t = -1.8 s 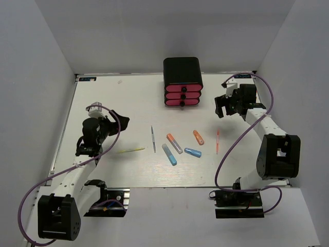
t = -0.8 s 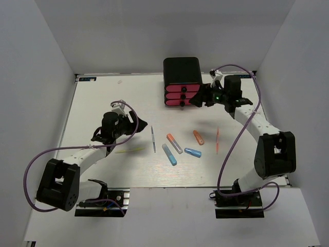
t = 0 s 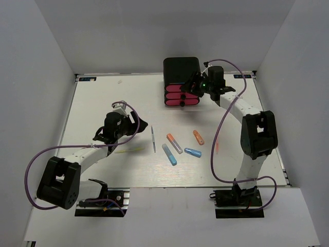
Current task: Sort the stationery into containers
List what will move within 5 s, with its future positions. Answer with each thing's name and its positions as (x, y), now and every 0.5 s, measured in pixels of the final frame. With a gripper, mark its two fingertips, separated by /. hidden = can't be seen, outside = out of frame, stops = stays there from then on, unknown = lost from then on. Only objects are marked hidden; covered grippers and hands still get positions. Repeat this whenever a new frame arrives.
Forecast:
pink top drawer: (184, 84) (184, 84) (184, 88) (184, 92) stops
thin blue pen: (153, 139) (153, 139) (153, 139) (153, 139) (153, 139) (155, 139) (160, 129) (168, 109) (177, 89) (181, 81) hidden
robot's left gripper: (136, 126)/(147, 124) (137, 126)/(147, 124) (140, 126)/(151, 124) (145, 128)/(156, 126) (147, 131)/(155, 130) (152, 131)/(157, 130) (152, 132)/(153, 132) (160, 96)/(161, 96) (184, 77)/(184, 77) (190, 73)/(190, 74) (187, 76)/(191, 80)
robot's right gripper: (180, 88)/(187, 91) (180, 91)/(184, 93) (181, 92)/(185, 94) (183, 101)/(186, 103) (179, 107)/(190, 111) (184, 115)/(195, 114) (189, 114)/(199, 109) (201, 103)/(201, 103) (207, 105)/(207, 105) (210, 110)/(211, 110) (209, 114)/(213, 113)

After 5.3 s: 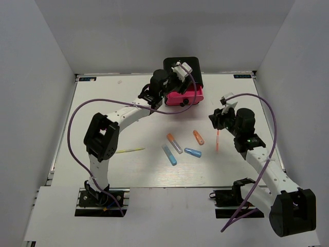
thin orange pen: (217, 141) (217, 141) (217, 141) (218, 141) (220, 140) (219, 121) (206, 89) (190, 79) (185, 83) (183, 87) (181, 92)
robot's left gripper: (184, 73)/(192, 81) (148, 88)/(164, 91) (128, 141)/(140, 131) (128, 151)/(139, 139) (129, 152)/(138, 139) (130, 152)/(139, 138) (131, 153)/(140, 139) (131, 154)/(140, 140) stops
robot's right gripper: (210, 115)/(215, 113) (212, 124)/(219, 122) (213, 131)/(220, 129) (216, 133)/(222, 132) (217, 133)/(220, 133) (216, 119)/(217, 119) (201, 80)/(201, 79) (184, 77)/(184, 76) (182, 79)/(182, 78) (182, 93)/(182, 79) (187, 71)/(187, 71)

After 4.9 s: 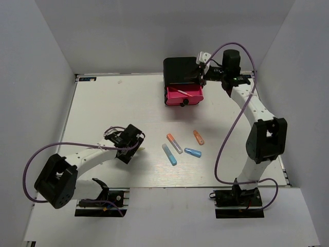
thin yellow pen: (130, 150) (130, 150) (132, 146) (135, 143) (143, 116) (163, 88) (176, 79) hidden hidden hidden hidden
robot's left gripper: (130, 156)/(140, 143) (131, 153)/(137, 143) (135, 148)/(136, 146) (140, 145)/(140, 145) (143, 122)/(144, 122) (163, 87)/(164, 88) (176, 81)/(176, 82) (178, 88)/(178, 89) (178, 83)/(183, 91) (176, 90)/(176, 90) (172, 112)/(175, 114)
robot's right gripper: (184, 77)/(185, 74) (189, 88)/(189, 88) (188, 99)/(192, 84) (192, 100)/(196, 85) (196, 96)/(201, 84) (204, 89)/(206, 86) (207, 90)/(207, 90) (207, 92)/(208, 90) (206, 94)/(210, 88) (208, 93)/(208, 93) (206, 101)/(208, 98)

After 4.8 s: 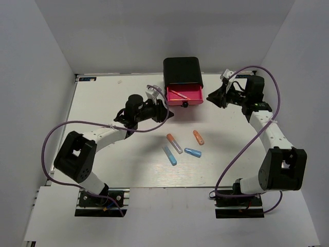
pink top drawer: (185, 95) (185, 95) (185, 92) (184, 88) (184, 85) stops
robot's left gripper: (171, 112)/(174, 114) (174, 110)/(178, 111) (172, 103)/(177, 103) (177, 96)/(182, 95) (178, 91)/(184, 90) (180, 90)/(185, 89) (179, 95)/(185, 95) (173, 97)/(181, 98) (175, 105)/(182, 104) (178, 103)/(185, 101) (179, 99)/(186, 96)
robot's right gripper: (207, 97)/(208, 95) (206, 102)/(208, 100) (206, 102)/(208, 100) (206, 103)/(208, 100) (206, 104)/(208, 102) (206, 105)/(208, 103) (204, 110)/(209, 101) (200, 112)/(200, 112) stops

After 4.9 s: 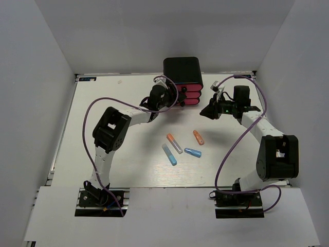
pink middle drawer: (183, 91) (183, 91) (183, 92) (182, 99) stops
short orange correction tape: (198, 137) (198, 137) (198, 137) (198, 137) (198, 137) (198, 137) (197, 137) (193, 125) (186, 106) (182, 103) (183, 105)
robot's left gripper: (179, 99)/(186, 96) (180, 98)/(185, 95) (182, 98)/(184, 96) (179, 109)/(183, 107) (175, 112)/(182, 110) (157, 117)/(168, 117) (147, 123)/(160, 120) (154, 125)/(159, 126) (160, 127)/(165, 129) (166, 127)/(172, 131) (186, 134)/(189, 142)
robot's right gripper: (200, 113)/(201, 111) (200, 114)/(202, 112) (200, 114)/(202, 112) (200, 116)/(202, 112) (200, 122)/(203, 117) (197, 137)/(201, 132) (196, 139)/(202, 134) (196, 137)/(199, 134) (184, 102)/(185, 98) (183, 102)/(185, 95) (199, 93)/(199, 93)

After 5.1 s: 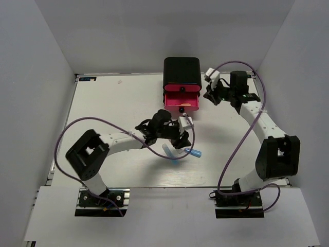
short blue correction tape: (193, 152) (193, 152) (193, 150) (193, 129) (185, 104) (186, 101) stops
robot's left gripper: (189, 136)/(191, 145) (195, 148)/(195, 158) (196, 149)/(196, 153) (195, 128)/(196, 132) (187, 95)/(189, 98) (184, 92)/(189, 100) (183, 84)/(186, 87) (167, 115)/(171, 116) (175, 114)/(181, 112) (179, 110)/(183, 108) (179, 112)/(183, 110)
robot's right gripper: (203, 96)/(203, 96) (210, 108)/(213, 104) (209, 108)/(213, 104) (211, 108)/(214, 104) (211, 110)/(215, 106) (210, 111)/(216, 105) (210, 109)/(220, 99) (211, 105)/(212, 105) (210, 108)/(212, 107) stops

